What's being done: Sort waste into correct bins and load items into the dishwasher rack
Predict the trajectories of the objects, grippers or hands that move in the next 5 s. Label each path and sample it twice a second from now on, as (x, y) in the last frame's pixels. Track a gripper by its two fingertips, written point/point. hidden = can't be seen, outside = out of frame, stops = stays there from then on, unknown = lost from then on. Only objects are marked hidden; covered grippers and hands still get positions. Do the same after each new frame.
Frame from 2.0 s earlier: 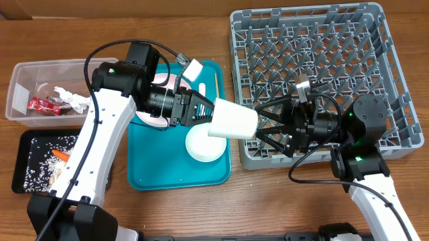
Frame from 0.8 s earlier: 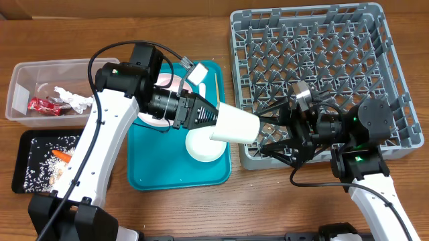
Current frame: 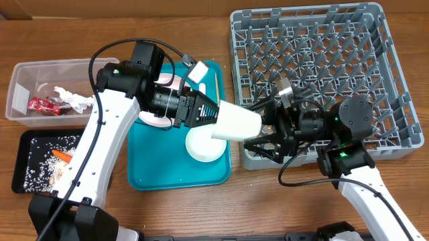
white cup: (237, 122) (237, 122) (237, 121) (238, 121) (240, 122) (242, 116) (253, 105) (279, 97) (308, 88) (337, 80) (337, 110)
robot's left gripper: (228, 116)/(228, 116) (228, 117)/(228, 117) (227, 116)/(227, 117) (227, 118)/(227, 118) (229, 120)/(229, 121) (223, 113)/(225, 114) (215, 105)/(216, 106) (207, 102)/(209, 102) (204, 102)/(206, 102) (189, 99)/(196, 98) (172, 98)/(202, 96)
robot's right gripper: (244, 145)/(239, 115) (243, 137)/(240, 114) (243, 135)/(240, 113) (244, 135)/(241, 112) (249, 132)/(246, 111) (253, 121)/(251, 101) (261, 110)/(261, 93) (287, 90)/(288, 83) (333, 41)/(337, 50) (338, 72)/(360, 81) (331, 94)/(355, 100)

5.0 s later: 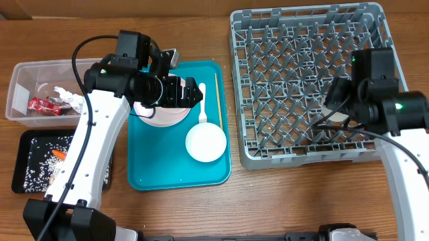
white cup: (337, 110) (335, 118) (332, 127) (329, 136) (327, 137) (324, 138) stops
robot's right gripper: (331, 94)/(355, 100) (324, 99)/(347, 106) (329, 111)/(352, 118) (326, 119)/(348, 127) (323, 121)/(344, 129) (320, 122)/(341, 130) (313, 124)/(343, 134) (315, 131)/(343, 142) (322, 132)/(343, 140) (335, 137)/(335, 137) (329, 147)/(330, 147)

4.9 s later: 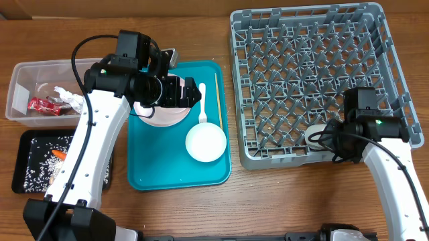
robot's right gripper: (331, 144)/(331, 144) (325, 150)/(325, 150) (321, 153)/(321, 153) (311, 150)/(320, 155) (307, 154)/(319, 162) (305, 151)/(316, 159) (299, 150)/(309, 158) (290, 149)/(301, 157) (293, 145)/(303, 150) (282, 137)/(282, 137) (279, 140)/(279, 140)

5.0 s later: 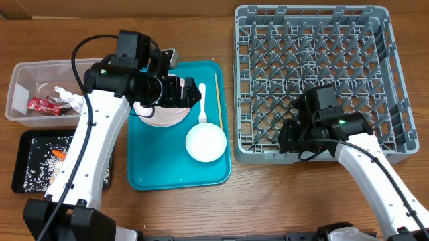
robot's left gripper: (170, 98)/(200, 96) (170, 98)/(200, 96) (170, 98)/(200, 96) (170, 98)/(200, 96) (170, 98)/(200, 96) (170, 98)/(200, 96) (164, 94)/(195, 92) (98, 108)/(127, 90) (81, 114)/(109, 93) stops
robot's right gripper: (279, 140)/(279, 140) (281, 146)/(284, 147) (283, 148)/(286, 148) (279, 132)/(282, 132) (251, 133)/(267, 134) (223, 164)/(238, 156) (213, 175)/(227, 163) (200, 168)/(214, 155) (192, 159)/(206, 146) (207, 140)/(219, 130) (210, 133)/(220, 123)

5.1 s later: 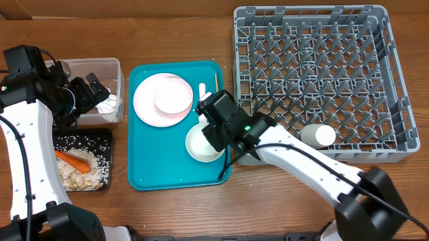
robot's right gripper: (209, 134)/(220, 124) (208, 134)/(219, 125) (210, 132)/(220, 123) (213, 135)/(223, 126) (214, 140)/(223, 131) (211, 136)/(220, 128) (213, 136)/(219, 130) (214, 138)/(220, 132) (216, 140)/(222, 134) stops

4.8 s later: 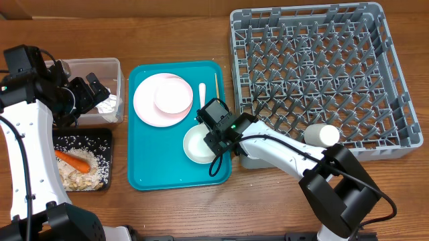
white bowl: (203, 144) (201, 145) (201, 146) (201, 147) (200, 146) (239, 120) (294, 84) (348, 48) (384, 59) (368, 81) (357, 84)
robot's right gripper: (216, 141)/(222, 135) (218, 139)/(221, 137) (218, 138)/(218, 138) (218, 138)/(218, 138) (217, 138)/(218, 138) (212, 126)/(212, 126) (262, 78)/(262, 77) (389, 50)/(389, 50) (394, 63)/(394, 63) (378, 85)/(379, 85) (366, 86)/(366, 86)

